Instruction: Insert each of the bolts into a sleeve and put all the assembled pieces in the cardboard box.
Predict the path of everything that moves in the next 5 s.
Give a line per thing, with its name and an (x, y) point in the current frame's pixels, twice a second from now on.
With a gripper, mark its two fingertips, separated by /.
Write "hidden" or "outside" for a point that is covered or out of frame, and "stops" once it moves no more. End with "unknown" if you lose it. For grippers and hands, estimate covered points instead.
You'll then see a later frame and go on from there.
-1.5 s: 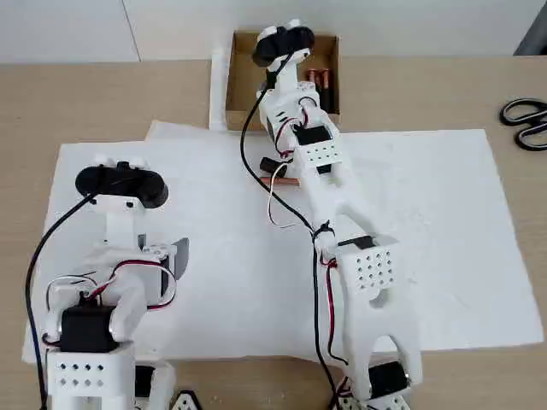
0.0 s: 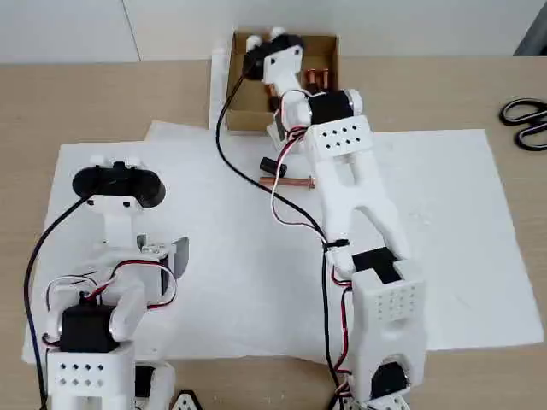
right gripper: (277, 149)/(291, 138) (275, 157)/(287, 146) (273, 165)/(283, 154) (271, 173)/(279, 162) (276, 162)/(285, 153) (282, 147)/(293, 140) (319, 140)/(332, 136) (332, 173)/(344, 168) (326, 183)/(339, 179) (322, 193)/(336, 190) (322, 193)/(336, 190)

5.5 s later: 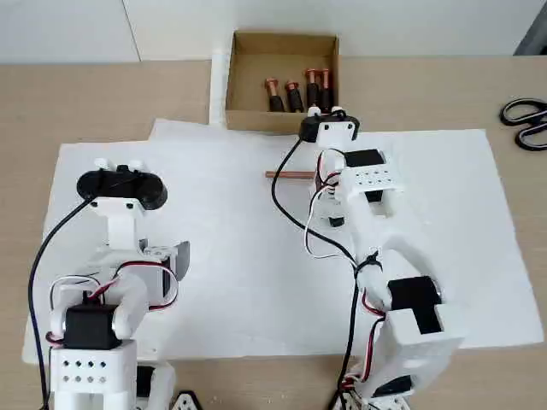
left gripper: (144, 237)/(189, 242) (144, 237)/(189, 242) (144, 237)/(189, 242) (150, 228)/(194, 235) (192, 196)/(229, 210) (256, 168)/(279, 188) (285, 164)/(296, 191) (297, 172)/(299, 181) (294, 161)/(298, 169) (284, 148)/(289, 155) (269, 134)/(276, 139)
right gripper: (321, 194)/(335, 190) (323, 195)/(336, 191) (323, 192)/(337, 189) (342, 183)/(356, 180) (396, 178)/(411, 178) (438, 181)/(452, 185) (446, 184)/(461, 189) (446, 184)/(461, 189) (444, 187)/(458, 191) (429, 187)/(444, 190) (407, 186)/(422, 187)

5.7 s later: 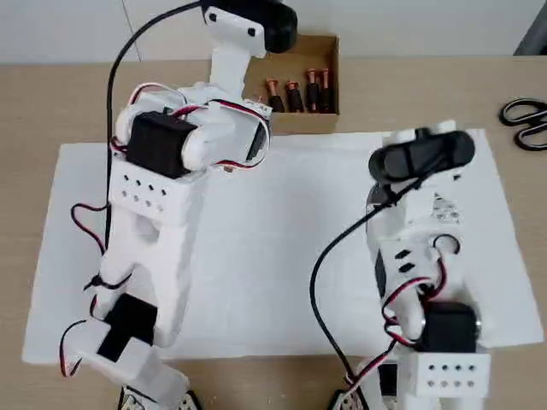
copper bolt: (243, 137) (264, 106) (286, 76) (276, 79) (269, 119) (304, 134) (291, 143) (289, 162) (294, 175) (299, 182) (296, 180)
black sleeve: hidden hidden hidden (333, 207) (321, 212) (303, 217) (302, 218) (302, 221) (302, 221) hidden (300, 227)
left gripper: (249, 114)/(257, 118) (266, 92)/(278, 96) (283, 70)/(298, 74) (268, 79)/(286, 83) (260, 118)/(277, 122) (298, 127)/(311, 131) (285, 136)/(297, 139) (280, 153)/(293, 155) (284, 162)/(297, 164) (292, 170)/(304, 174) (287, 167)/(299, 171)
right gripper: (376, 184)/(391, 183) (355, 191)/(372, 189) (333, 198)/(354, 196) (320, 203)/(342, 201) (308, 210)/(329, 205) (291, 218)/(310, 210) (290, 219)/(309, 211) (290, 221)/(309, 214) (290, 223)/(309, 215) stops

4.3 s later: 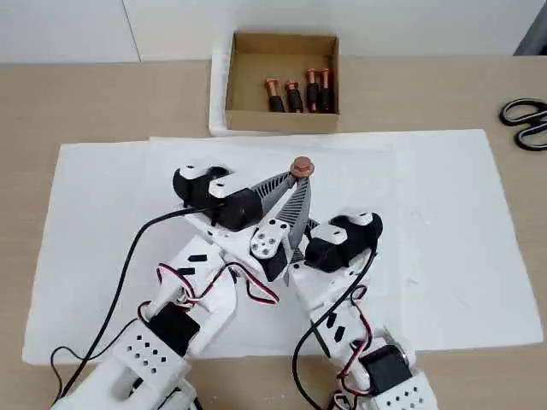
copper bolt: (302, 184) (296, 180) (296, 180) (295, 181) (295, 181) (295, 182) (295, 184) (296, 190) (297, 204) (298, 213) (297, 217)
left gripper: (295, 173)/(307, 176) (287, 167)/(299, 171) (287, 167)/(299, 171) (287, 168)/(299, 171) (287, 169)/(299, 172) (286, 169)/(298, 173) (286, 171)/(298, 174) (288, 178)/(300, 180) (289, 193)/(301, 196) (289, 202)/(304, 206) (284, 202)/(311, 212)

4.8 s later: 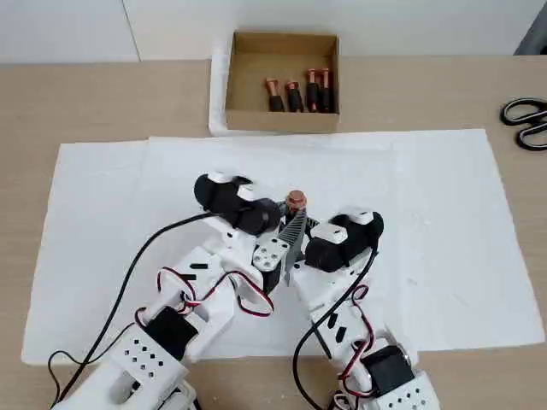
copper bolt: (297, 214) (297, 220) (315, 214) hidden hidden hidden hidden hidden hidden (261, 94) (261, 94)
black sleeve: (298, 225) (297, 225) (315, 219) hidden hidden hidden hidden hidden hidden (261, 94) (261, 94)
left gripper: (286, 203)/(304, 208) (280, 199)/(321, 217) (203, 175)/(249, 184) (178, 186)/(224, 192) (153, 197)/(199, 201) (127, 208)/(174, 210) (127, 208)/(174, 210) (127, 208)/(174, 210) (127, 208)/(174, 210) (124, 204)/(171, 205) (119, 202)/(167, 203)
right gripper: (288, 225)/(308, 218) (288, 226)/(308, 218) (302, 213)/(324, 209) (292, 161)/(313, 158) (283, 110)/(301, 106) (273, 58)/(290, 55) (256, 79)/(272, 76) (251, 87)/(269, 82) (249, 89)/(271, 83) (265, 24)/(291, 21) (309, 30)/(341, 26)

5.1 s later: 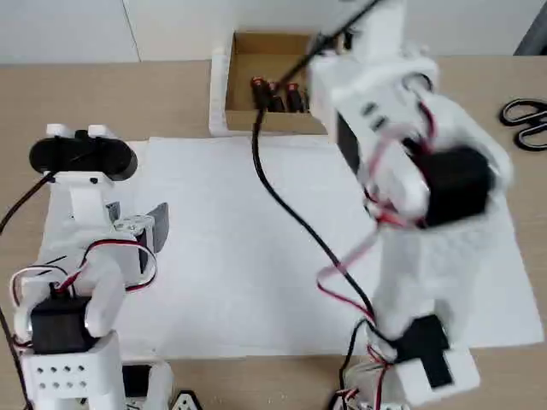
left gripper: (118, 202)/(167, 202) (113, 205)/(163, 204) (109, 208)/(160, 205) (133, 219)/(180, 220) (158, 230)/(200, 235) (162, 232)/(204, 238) stops
right gripper: (319, 36)/(352, 31) (343, 113)/(374, 107) (367, 190)/(396, 183) (363, 210)/(384, 205) (359, 231)/(373, 226) (360, 244)/(372, 241) stops

